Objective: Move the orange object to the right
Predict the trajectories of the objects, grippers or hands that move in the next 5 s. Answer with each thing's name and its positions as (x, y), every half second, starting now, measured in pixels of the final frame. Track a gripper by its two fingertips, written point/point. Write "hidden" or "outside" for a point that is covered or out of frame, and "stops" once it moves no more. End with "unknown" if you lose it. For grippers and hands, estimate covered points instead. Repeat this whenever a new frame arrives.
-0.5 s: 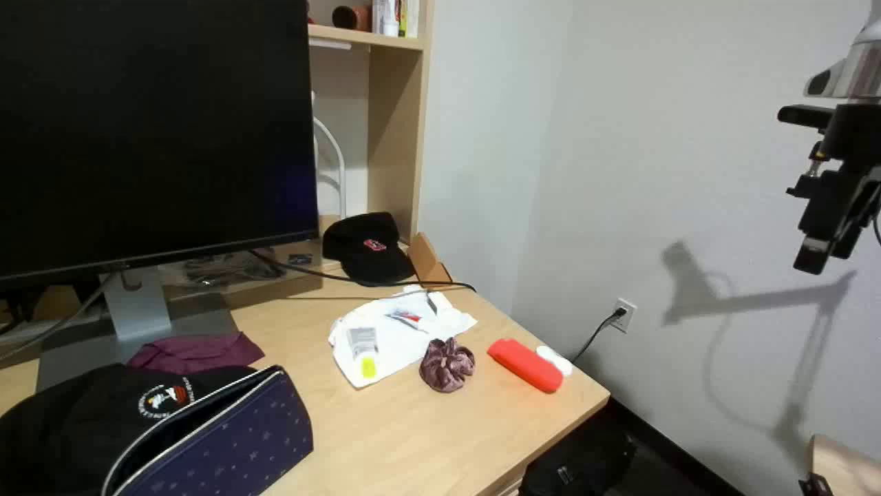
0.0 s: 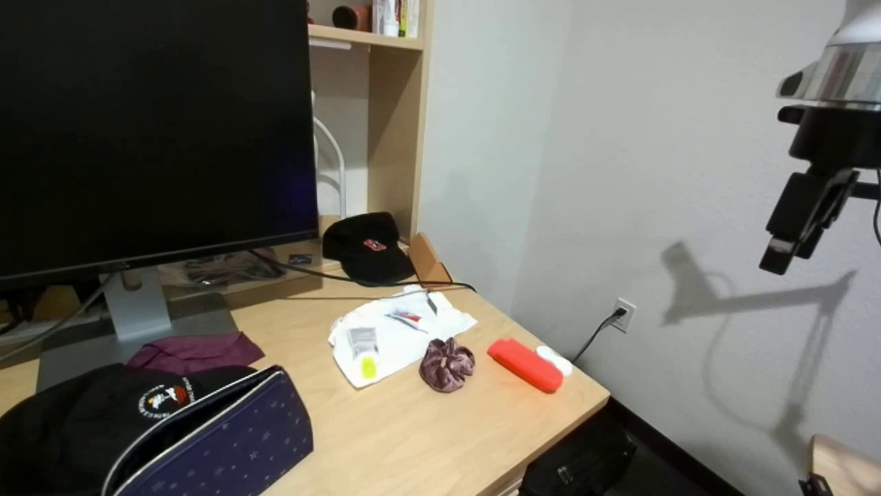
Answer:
orange case: (524, 365) (524, 365) (524, 365) (524, 365) (524, 365) (524, 365) (522, 366) (515, 350) (508, 331) (500, 314) (483, 304)
robot gripper: (771, 271)/(803, 256) (680, 306)/(709, 286) (589, 341)/(615, 316) (558, 358)/(587, 330) (537, 372)/(569, 342) (518, 386)/(551, 353) (521, 387)/(541, 364) (515, 370)/(532, 350) (508, 351)/(522, 332) (500, 333)/(512, 317) (483, 323)/(494, 307)

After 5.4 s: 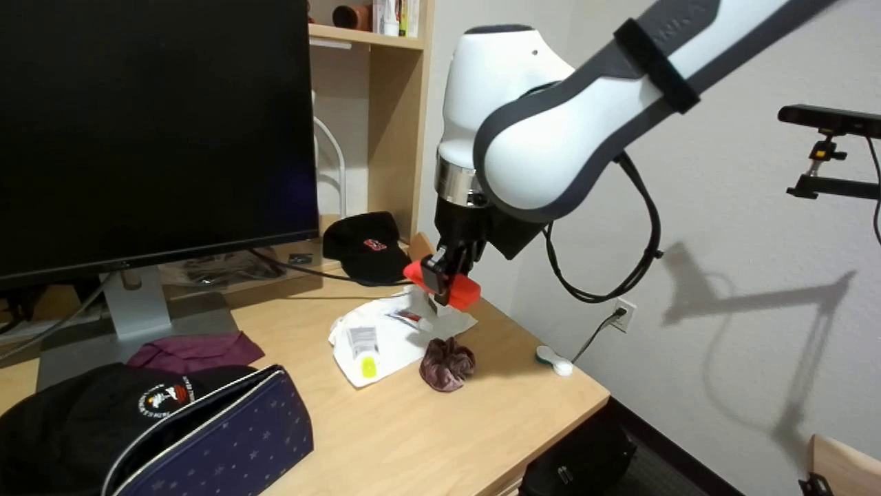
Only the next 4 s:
orange case: (442, 282) (406, 294) (397, 308) (401, 314) (399, 321) (399, 329) (398, 338) stops
robot gripper: (438, 302)/(452, 289) (399, 313)/(418, 304) (388, 328)/(411, 317) (393, 333)/(415, 322) (388, 339)/(415, 328) (380, 342)/(418, 332) (371, 345)/(422, 335) (378, 319)/(432, 310) (388, 287)/(443, 280)

